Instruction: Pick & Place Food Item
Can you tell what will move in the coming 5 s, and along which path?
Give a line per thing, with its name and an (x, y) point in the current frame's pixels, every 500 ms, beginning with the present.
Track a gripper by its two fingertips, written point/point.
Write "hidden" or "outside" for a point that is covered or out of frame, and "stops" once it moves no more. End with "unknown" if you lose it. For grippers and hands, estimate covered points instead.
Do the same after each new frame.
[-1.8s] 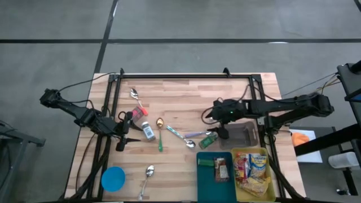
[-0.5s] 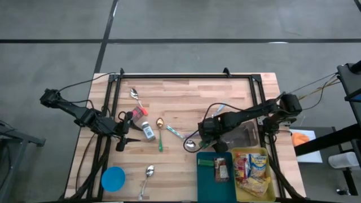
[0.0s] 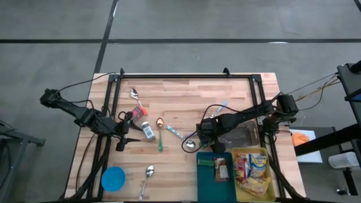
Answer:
green spice bottle: (208, 141) (208, 141) (208, 141) (205, 140) (201, 139) (205, 156) (209, 171) (208, 172) stops
robot's right gripper: (210, 146)/(205, 135) (210, 144)/(208, 137) (210, 144)/(207, 137) (209, 143)/(206, 136) (205, 143)/(203, 135) (211, 160)/(210, 151) (213, 177)/(214, 168) (212, 179)/(213, 170) (210, 180)/(210, 171) stops

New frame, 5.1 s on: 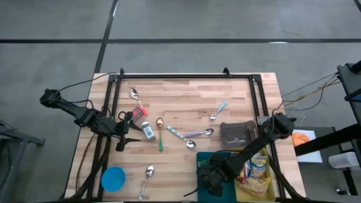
robot's left gripper: (143, 131)/(141, 141) (143, 131)/(141, 141) (143, 131)/(141, 141) (143, 131)/(141, 141) (143, 131)/(141, 141) (143, 131)/(141, 141) (143, 131)/(141, 141) (143, 131)/(141, 141) (143, 128)/(142, 137) (145, 120)/(147, 125) (144, 124)/(149, 125)
robot's right gripper: (209, 182)/(210, 170) (210, 183)/(210, 170) (201, 164)/(201, 150) (184, 145)/(181, 132) (177, 123)/(175, 111) (185, 113)/(185, 101) stops

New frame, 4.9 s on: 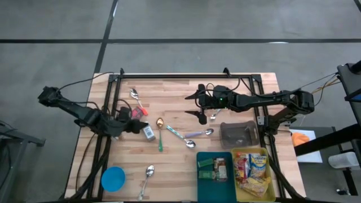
white-capped spice bottle: (148, 131) (148, 131) (148, 131) (148, 131) (148, 131) (149, 131) (149, 131) (150, 131) (154, 130) (159, 133) (175, 144)
robot's left gripper: (144, 123)/(148, 124) (147, 128)/(153, 128) (146, 134)/(152, 130) (145, 134)/(152, 129) (145, 135)/(153, 131) (146, 136)/(154, 133) (147, 138)/(155, 135) (150, 136)/(156, 135) (154, 134)/(160, 134) (163, 138)/(168, 138) (173, 142)/(176, 147)

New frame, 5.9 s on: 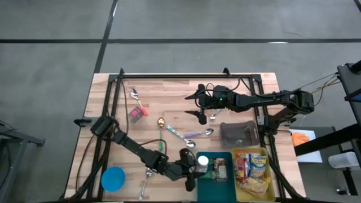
white-capped spice bottle: (202, 166) (211, 164) (212, 172) (210, 179) (210, 181) (208, 182) (206, 184) stops
robot's left gripper: (203, 164)/(205, 172) (212, 166)/(214, 173) (212, 174)/(212, 182) (210, 181)/(211, 189) (210, 181)/(210, 189) (210, 181)/(210, 189) (210, 180)/(211, 191) (211, 180)/(212, 192) (213, 180)/(214, 192) (211, 174)/(212, 186) (197, 158)/(201, 169)

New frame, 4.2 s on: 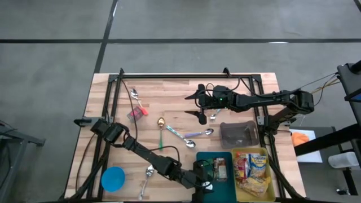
robot's left gripper: (213, 180)/(214, 192) (206, 165)/(209, 177) (190, 150)/(195, 160) (174, 132)/(181, 141) (168, 136)/(176, 143) (158, 129)/(166, 136) (144, 120)/(153, 126) (131, 114)/(140, 118) (131, 111)/(139, 115) (133, 115)/(141, 119) (136, 115)/(144, 119)

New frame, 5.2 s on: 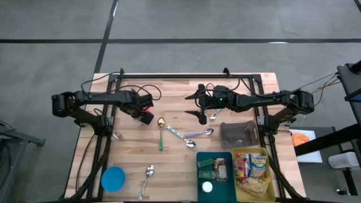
robot's left gripper: (136, 115)/(144, 119) (139, 116)/(147, 121) (141, 117)/(148, 121) (142, 117)/(149, 122) (142, 117)/(150, 122) (141, 116)/(152, 122) (140, 116)/(151, 122) (140, 117)/(151, 123) stops

